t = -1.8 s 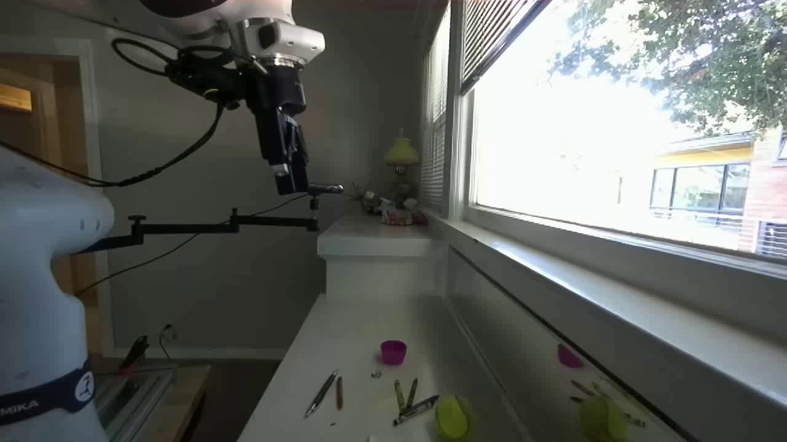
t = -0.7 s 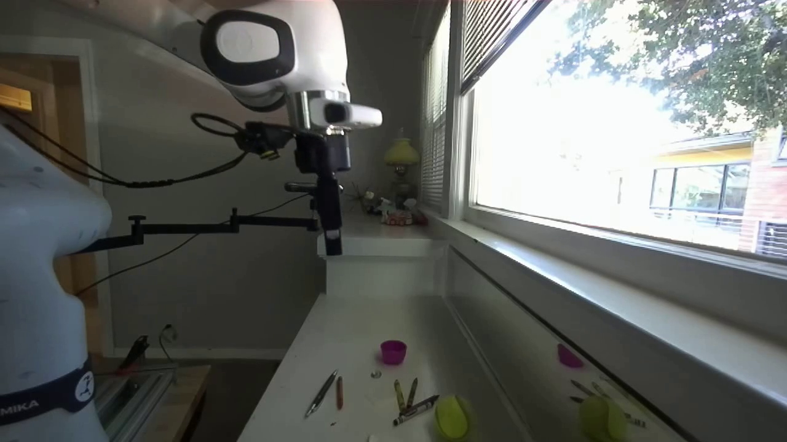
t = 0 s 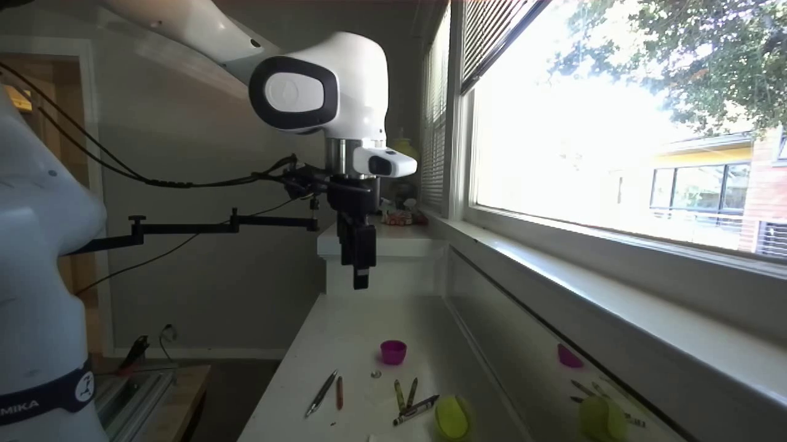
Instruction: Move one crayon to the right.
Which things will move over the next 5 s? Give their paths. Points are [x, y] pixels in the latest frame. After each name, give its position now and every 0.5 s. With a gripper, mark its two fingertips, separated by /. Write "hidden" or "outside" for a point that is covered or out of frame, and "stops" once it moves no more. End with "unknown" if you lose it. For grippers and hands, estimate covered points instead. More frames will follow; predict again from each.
gripper: [361, 288]/[349, 267] [383, 309]/[356, 287] [406, 321]/[369, 303] [425, 329]/[383, 315] [438, 324]/[395, 314] [432, 332]/[390, 320] [431, 342]/[389, 329] [430, 356]/[386, 344] [433, 362]/[390, 353] [431, 366]/[392, 358] [425, 372]/[392, 365]

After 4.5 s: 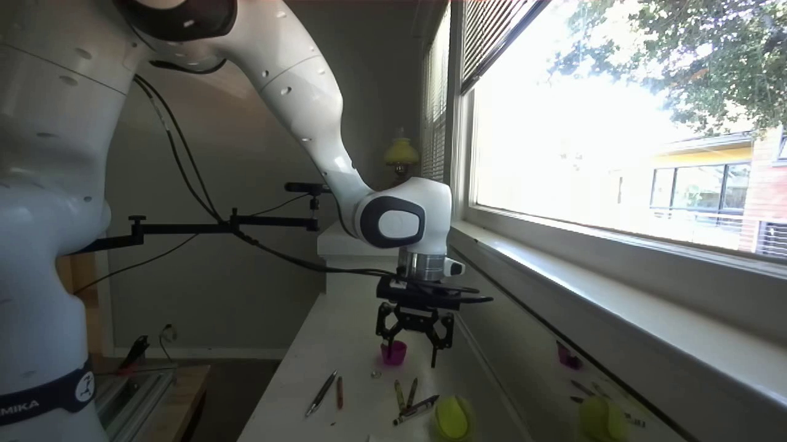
olive-brown crayon: [412, 393] [412, 393] [412, 393] [412, 393] [412, 393] [412, 393] [413, 380] [414, 361] [407, 348] [392, 341] [374, 343]
gripper: [432, 366]/[392, 358] [425, 371]/[392, 365] [424, 379]/[394, 372] [425, 383]/[401, 379] [421, 386]/[407, 383] [419, 387]/[408, 385] [417, 387]/[413, 386] [423, 369]/[419, 369] [410, 333]/[406, 331] [408, 329]/[405, 327] [386, 343]/[383, 340]

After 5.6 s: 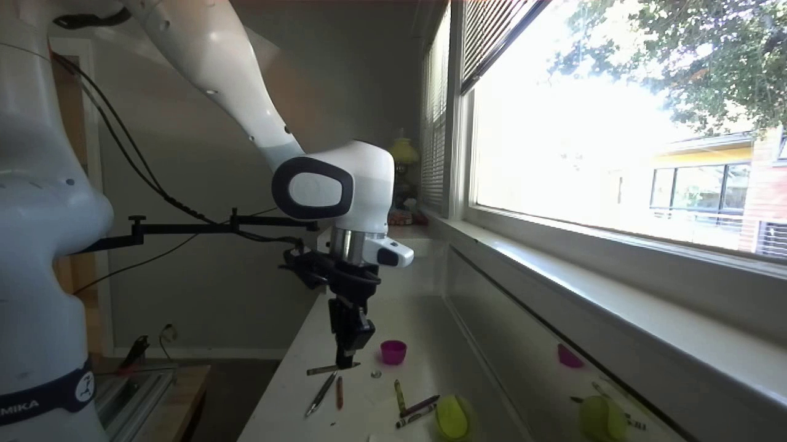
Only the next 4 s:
olive-brown crayon: [333, 368] [340, 389] [354, 399] [359, 409] stops
gripper: [346, 367]/[344, 365] [351, 386]/[349, 384] [367, 395]/[365, 393] [368, 406]/[366, 403] [366, 406]/[366, 403] [369, 407]/[368, 405] [383, 387]/[377, 371] [395, 317]/[386, 292] [380, 267]/[367, 251]

